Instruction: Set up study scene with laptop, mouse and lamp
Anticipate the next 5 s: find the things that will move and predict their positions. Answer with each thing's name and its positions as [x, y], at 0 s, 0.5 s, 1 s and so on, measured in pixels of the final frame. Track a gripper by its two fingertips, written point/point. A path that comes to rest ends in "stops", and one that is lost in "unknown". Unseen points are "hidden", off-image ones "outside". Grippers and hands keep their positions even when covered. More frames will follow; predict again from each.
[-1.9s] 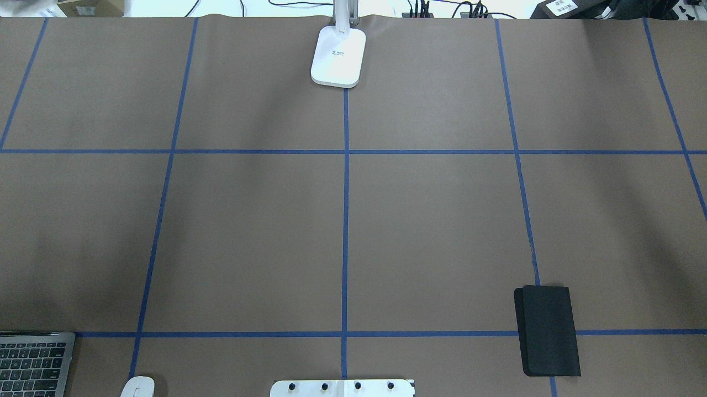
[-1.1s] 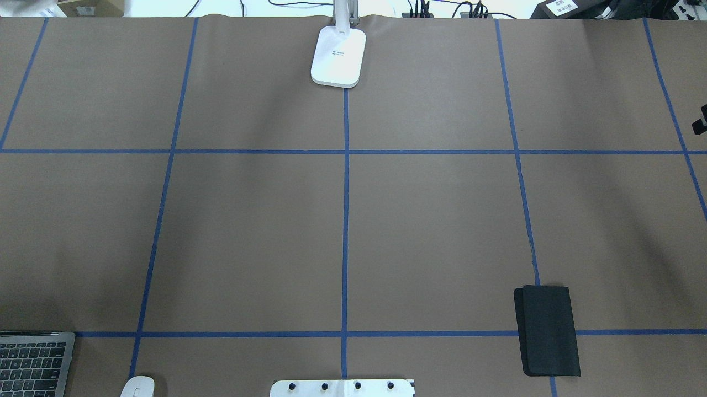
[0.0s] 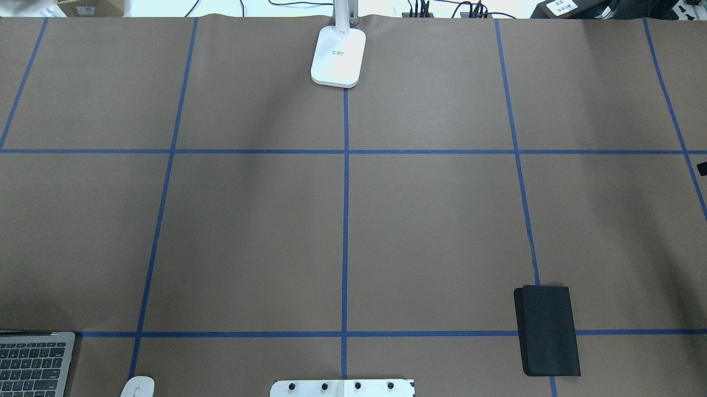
grey laptop: [35, 364] [35, 364] [35, 364] [35, 364] [35, 364] [35, 364] [35, 364] [35, 361] [34, 358] [35, 353] [38, 335]

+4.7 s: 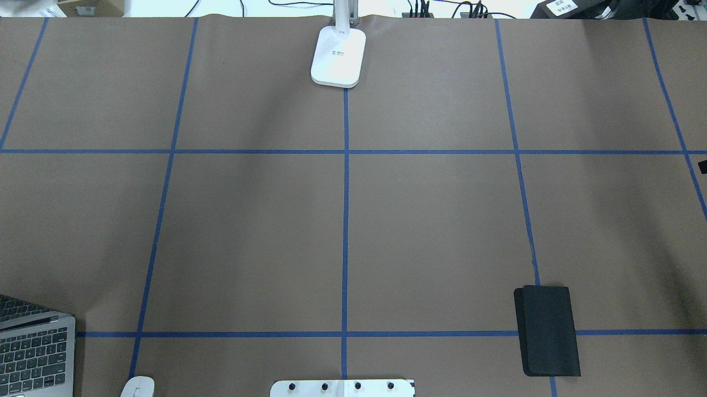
grey laptop: [35, 350] [40, 323] [44, 297] [48, 279] [48, 283] stops
robot's left gripper: outside outside outside outside [9, 157]/[8, 163] [9, 156]/[6, 171] outside outside outside [8, 191]/[1, 227] [13, 200]/[7, 227]

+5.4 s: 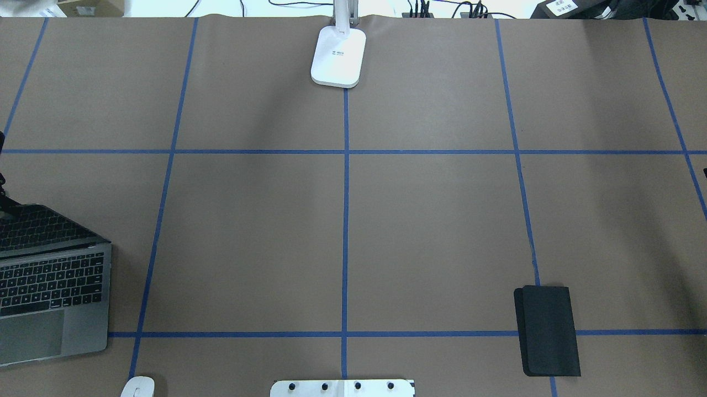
grey laptop: [48, 286] [50, 284] [53, 281] [74, 262] [114, 239] [155, 217] [183, 191] [202, 164] [215, 150] [222, 148] [228, 150]
robot's left gripper: [13, 209]/[11, 218] [12, 211]/[12, 213] [13, 206]/[13, 208] [43, 180]/[43, 182] [98, 142]/[97, 144] [161, 141]/[161, 143] [203, 123]/[203, 125] [219, 96]/[219, 98] [235, 79]/[235, 80] [248, 77]/[248, 79] [265, 88]/[265, 90]

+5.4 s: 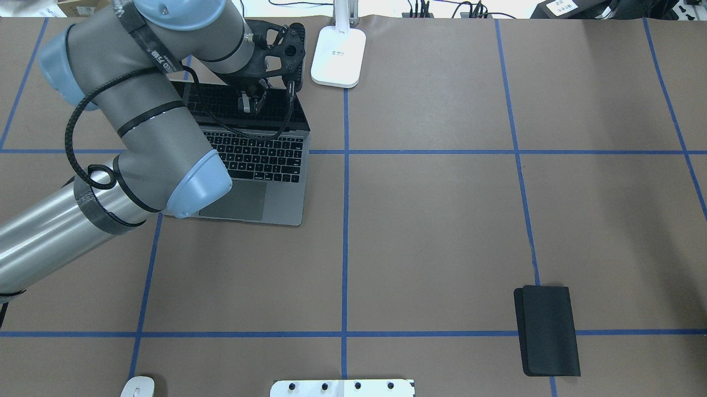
robot's left gripper: [266, 89]/[266, 91] [264, 90]/[263, 92] [264, 86]/[264, 94] [257, 67]/[259, 113] [182, 136]/[200, 181] [82, 225]/[122, 250] [92, 297]/[144, 293] [61, 333]/[114, 323] [64, 338]/[115, 330] [67, 336]/[117, 330] [68, 334]/[117, 328]
robot's right gripper: outside outside outside outside outside [687, 189]/outside [589, 219]/[628, 215] [534, 258]/[574, 252] [571, 291]/[612, 287] [558, 309]/[593, 304] [548, 322]/[582, 315]

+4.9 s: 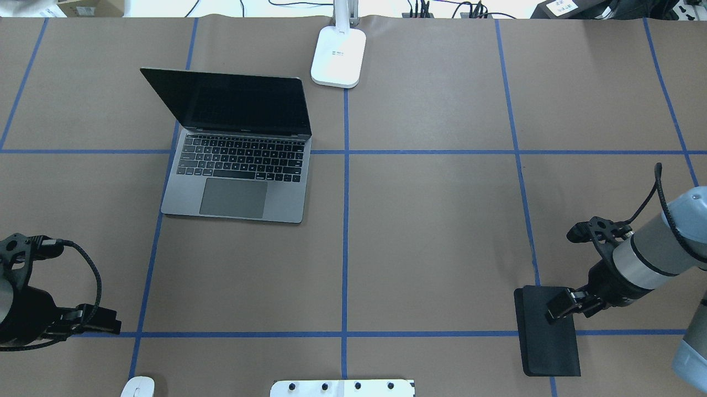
black mouse pad: [547, 331] [547, 331] [547, 331] [547, 331] [547, 331] [546, 331] [543, 331] [543, 312] [537, 276] [500, 219] [460, 169]
robot's right gripper: [548, 318]/[582, 312] [550, 331]/[583, 324] [553, 336]/[584, 329] [556, 337]/[581, 332] [557, 337]/[580, 332] [558, 337]/[577, 333] [565, 335]/[566, 335] [562, 321]/[563, 321] [561, 284]/[562, 284] [525, 219]/[525, 219] [470, 170]/[470, 170]

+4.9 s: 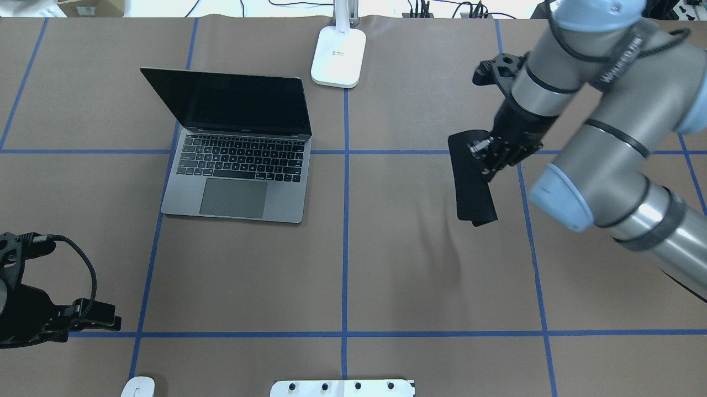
black mouse pad: [473, 176] [434, 155] [426, 157] [408, 195] stops
robot's left gripper: [69, 335]/[118, 325] [69, 334]/[118, 324] [70, 334]/[119, 323] [69, 345]/[119, 336] [75, 371]/[126, 361] outside/[137, 395] [103, 396]/outside outside outside outside outside
robot's right gripper: [484, 180]/[485, 180] [440, 150]/[440, 150] [436, 149]/[438, 148] [425, 149]/[451, 143] [433, 151]/[473, 135] [434, 152]/[472, 134] [432, 159]/[470, 140] stops

